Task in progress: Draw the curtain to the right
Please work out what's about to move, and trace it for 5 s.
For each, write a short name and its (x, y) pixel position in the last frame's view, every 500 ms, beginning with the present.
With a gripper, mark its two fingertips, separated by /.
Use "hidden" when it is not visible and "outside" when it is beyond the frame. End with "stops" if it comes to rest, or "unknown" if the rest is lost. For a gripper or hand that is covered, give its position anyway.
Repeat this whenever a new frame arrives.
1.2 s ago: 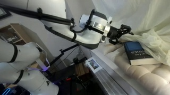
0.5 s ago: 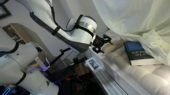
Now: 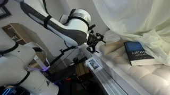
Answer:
gripper: (98, 52)/(104, 43) (99, 52)/(104, 43) (97, 56)/(103, 48) (95, 50)/(98, 42) (95, 41)/(97, 34) (99, 32)/(98, 24) (100, 24)/(97, 17) (101, 22)/(98, 15) (94, 20)/(92, 13) (93, 13)/(91, 6) (109, 5)/outside

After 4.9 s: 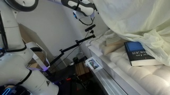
sheer cream curtain: (139, 23) (141, 24) (142, 24) (141, 24) (141, 24) (142, 24) (143, 25) (149, 27) (155, 31) (157, 33) (155, 34)
gripper: (105, 8)/outside outside outside outside (119, 2)/outside outside outside outside outside outside outside

